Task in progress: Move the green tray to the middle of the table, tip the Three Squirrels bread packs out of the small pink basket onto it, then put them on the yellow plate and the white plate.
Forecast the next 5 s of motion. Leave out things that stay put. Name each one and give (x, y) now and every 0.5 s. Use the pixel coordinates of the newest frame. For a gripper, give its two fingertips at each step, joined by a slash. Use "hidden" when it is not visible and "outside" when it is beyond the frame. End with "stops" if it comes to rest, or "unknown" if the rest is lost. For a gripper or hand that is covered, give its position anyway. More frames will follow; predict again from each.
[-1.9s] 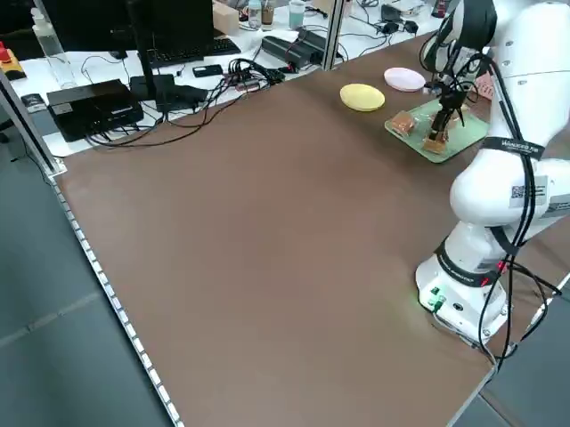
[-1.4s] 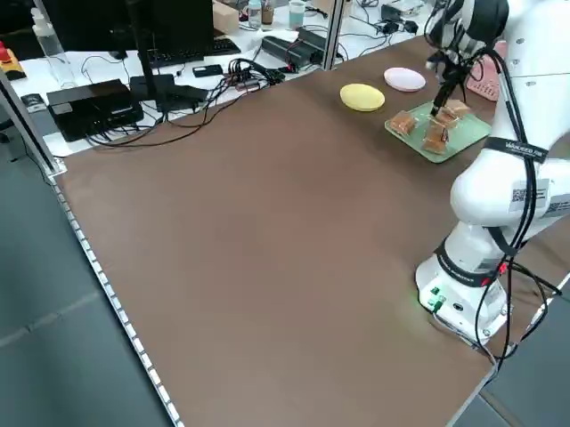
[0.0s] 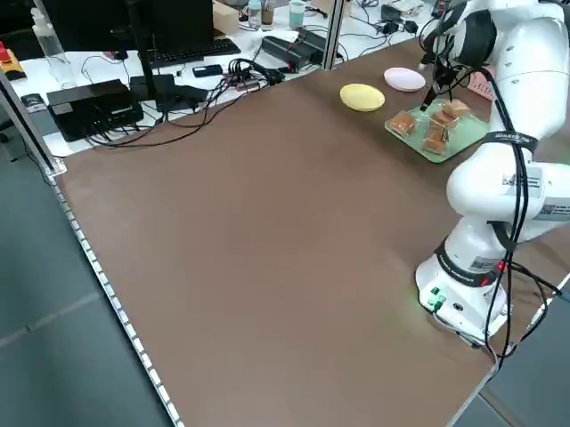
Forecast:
wrapped bread pack: (444, 118) (444, 118) (445, 118) (451, 122) (456, 125) (461, 128) (463, 130) stops
left gripper: (422, 110)/(427, 107) (425, 117)/(429, 114) (429, 118)/(434, 115) (437, 121)/(442, 118) (446, 124)/(449, 121) (452, 126)/(456, 124) (456, 128)/(460, 125) (460, 130)/(463, 127) (464, 129)/(468, 126) (469, 125)/(473, 122) (474, 122)/(478, 119)

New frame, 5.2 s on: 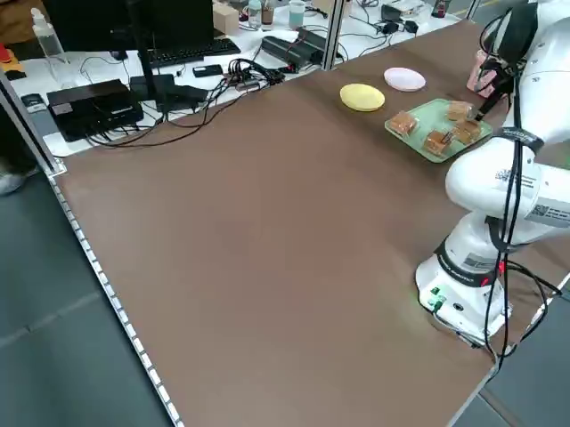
wrapped bread pack: (459, 111) (458, 111) (457, 111) (456, 111) (455, 111) (452, 110) (448, 109) stops
left gripper: (476, 120)/(480, 117) (465, 111)/(469, 109) (461, 111)/(465, 109) (457, 113)/(461, 110) (450, 114)/(455, 111) (446, 112)/(451, 110) (444, 110)/(448, 107) (443, 109)/(448, 106) (450, 115)/(454, 112) (456, 121)/(461, 119) (461, 126)/(465, 123)

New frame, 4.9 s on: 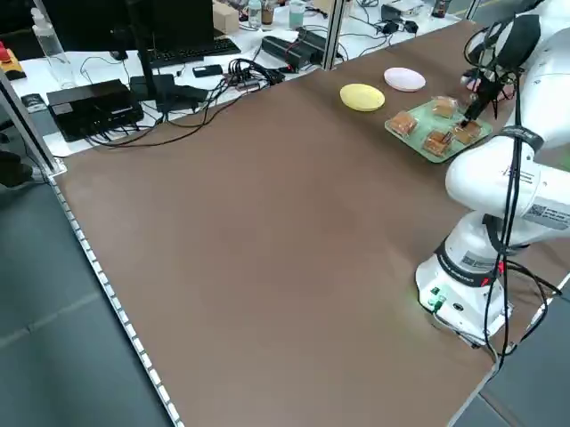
wrapped bread pack: (467, 133) (467, 132) (467, 131) (468, 130) (469, 130) (473, 127) (475, 124) stops
left gripper: (461, 126)/(466, 124) (460, 123)/(464, 120) (458, 119)/(462, 117) (459, 123)/(464, 121) (460, 127)/(465, 125) (463, 123)/(468, 120) (459, 113)/(465, 110) (443, 94)/(453, 90) (427, 75)/(441, 70) (367, 44)/(386, 39) (315, 20)/(338, 15)

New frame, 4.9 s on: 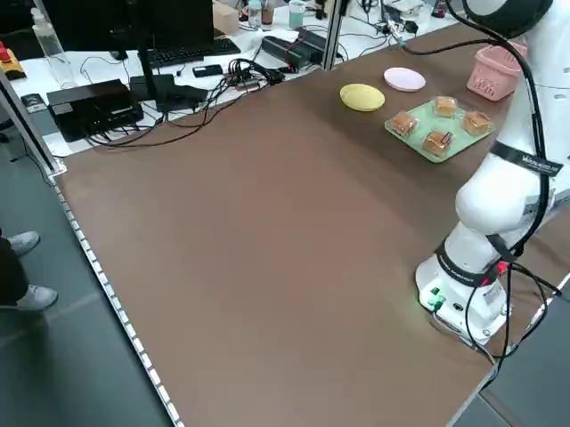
wrapped bread pack: (403, 123) (403, 123) (403, 123) (403, 123) (403, 123) (403, 123) (403, 123) (403, 125) (402, 125) (398, 116) (394, 108)
wrapped bread pack: (445, 107) (445, 107) (445, 107) (445, 108) (445, 109) (446, 109) (445, 108) (443, 104) (436, 85) (427, 78) (419, 72)
left gripper: (320, 19)/(342, 14) (297, 28)/(322, 16) (331, 53)/(351, 42) (365, 79)/(381, 68) (388, 99)/(401, 89) (394, 112)/(405, 101) (397, 121)/(408, 111) (397, 125)/(409, 117) (395, 127)/(408, 118) (391, 119)/(403, 110) (387, 111)/(398, 101)
right gripper: outside (449, 58)/(456, 49) (448, 77)/(455, 68) (447, 96)/(454, 87) (446, 108)/(453, 99) (445, 110)/(452, 100) (444, 109)/(451, 100) (442, 103)/(449, 95) (435, 84)/(443, 77) (426, 77)/(434, 70) (417, 71)/(425, 64)

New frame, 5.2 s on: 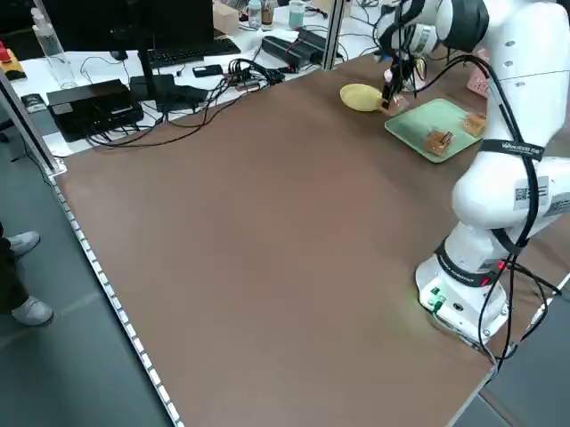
wrapped bread pack: (393, 105) (379, 90) (366, 87) (361, 88) stops
wrapped bread pack: (476, 124) (476, 124) (476, 124) (476, 124) (476, 124) (476, 124) (476, 124) (476, 124) (476, 124) (471, 119) (463, 109)
wrapped bread pack: (415, 69) (411, 75) (408, 78) stops
left gripper: (385, 108)/(396, 98) (371, 93)/(383, 84) (360, 89)/(370, 80) (358, 89)/(367, 80) (357, 90)/(366, 81) (366, 94)/(376, 84) (387, 105)/(397, 95) (403, 119)/(416, 112) (420, 132)/(434, 128) (426, 139)/(441, 135) (426, 141)/(440, 134)
right gripper: (413, 68)/(421, 61) (410, 71)/(418, 65) (408, 70)/(417, 63) (417, 72)/(426, 64) (429, 74)/(438, 66) (452, 92)/(461, 84) (474, 118)/(483, 110) (472, 121)/(482, 113) (469, 125)/(481, 115) (464, 119)/(476, 111) (458, 108)/(468, 101)

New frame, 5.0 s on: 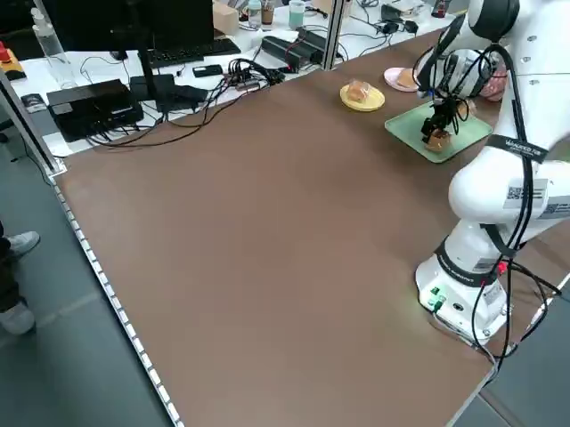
wrapped bread pack: (437, 141) (420, 113) (403, 86) (386, 69) (374, 68) (366, 71) (362, 78) stops
wrapped bread pack: (463, 109) (446, 89) (428, 69) (419, 61) (416, 63) (413, 67) stops
left gripper: (426, 141)/(440, 134) (410, 113)/(424, 107) (395, 85)/(407, 79) (378, 68)/(390, 63) (366, 66)/(378, 60) (360, 68)/(370, 62) (355, 75)/(366, 69) (354, 79)/(365, 73) (353, 80)/(364, 74) (353, 78)/(365, 70) (353, 75)/(365, 67)
right gripper: (458, 108)/(468, 101) (440, 88)/(451, 81) (423, 68)/(433, 61) (414, 60)/(424, 53) (412, 62)/(420, 56) (409, 66)/(418, 60) (407, 67)/(416, 61) (407, 67)/(416, 61) (407, 66)/(417, 60) (413, 63)/(423, 57) (419, 61)/(429, 53)

